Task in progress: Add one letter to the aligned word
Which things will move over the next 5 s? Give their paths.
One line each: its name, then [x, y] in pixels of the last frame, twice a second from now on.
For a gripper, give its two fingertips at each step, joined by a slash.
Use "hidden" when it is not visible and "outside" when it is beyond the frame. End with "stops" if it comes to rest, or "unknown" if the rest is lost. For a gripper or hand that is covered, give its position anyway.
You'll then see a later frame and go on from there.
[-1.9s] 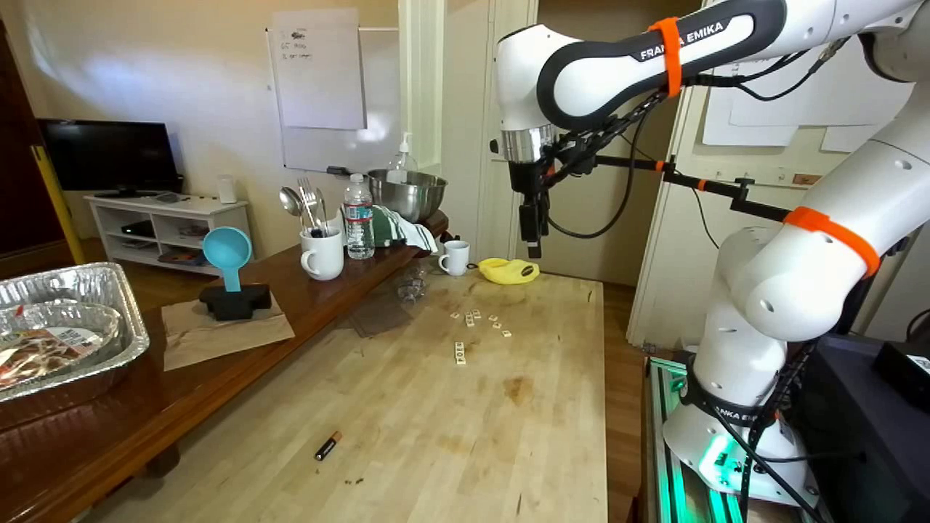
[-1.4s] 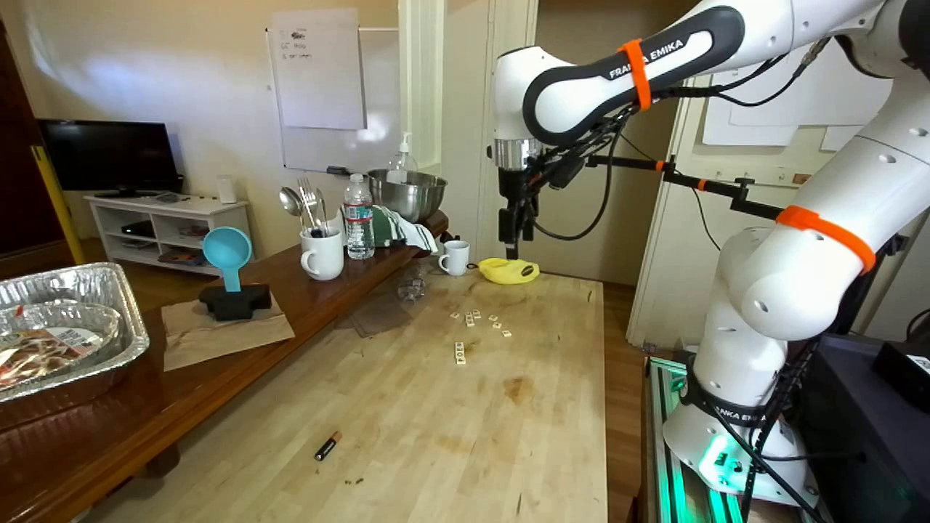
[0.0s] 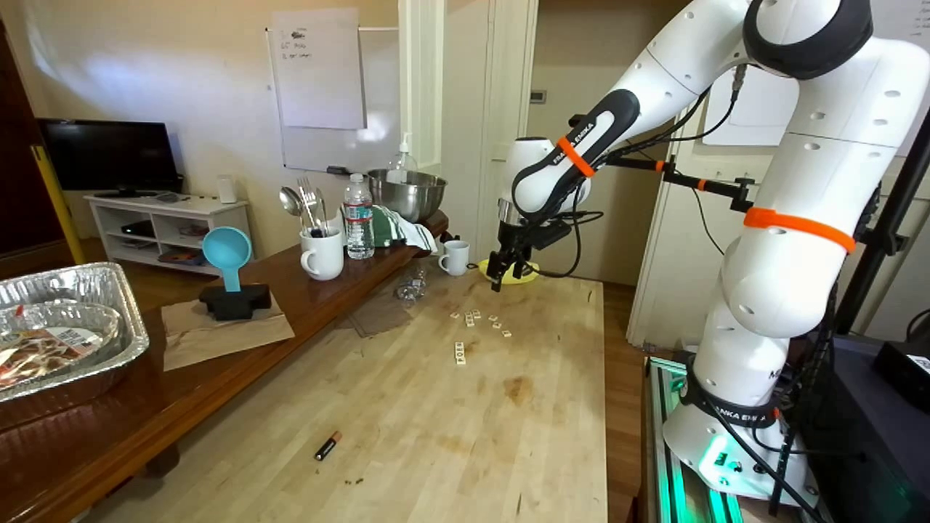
gripper: [515, 278]/[497, 291] [508, 279]/[489, 291] [493, 295]/[484, 301] [482, 307]/[482, 307] [479, 311]/[479, 311] [474, 314]/[474, 314] [472, 315]/[472, 315] [474, 316]/[474, 316] [483, 320]/[483, 320] [488, 325]/[488, 325] [484, 328]/[484, 328]

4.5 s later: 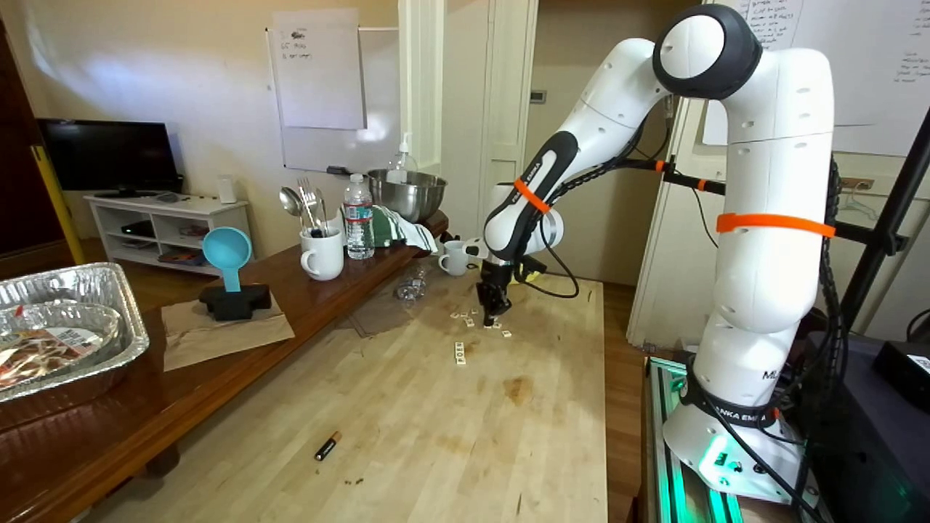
small cream letter tile: [487, 327] [484, 331] [481, 331] [481, 331] [481, 331] [481, 331] [481, 331] [480, 331] [475, 334] [471, 336] [468, 338]
gripper: [488, 325]/[488, 325] [484, 328]/[484, 328] [479, 327]/[479, 328] [477, 318]/[477, 318] [484, 320]/[484, 320] [487, 326]/[486, 327] [483, 327]/[483, 327] [479, 328]/[479, 328] [478, 328]/[478, 328] [467, 334]/[467, 334] [464, 335]/[464, 335]

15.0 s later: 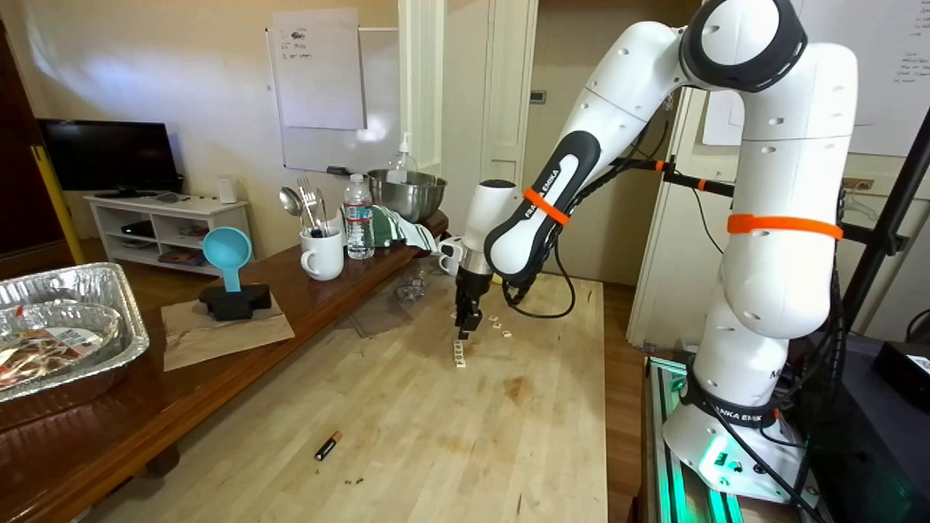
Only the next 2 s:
gripper: [459, 326]/[462, 338] [466, 318]/[468, 341] [473, 317]/[471, 340] [475, 313]/[473, 336] [474, 309]/[472, 332]

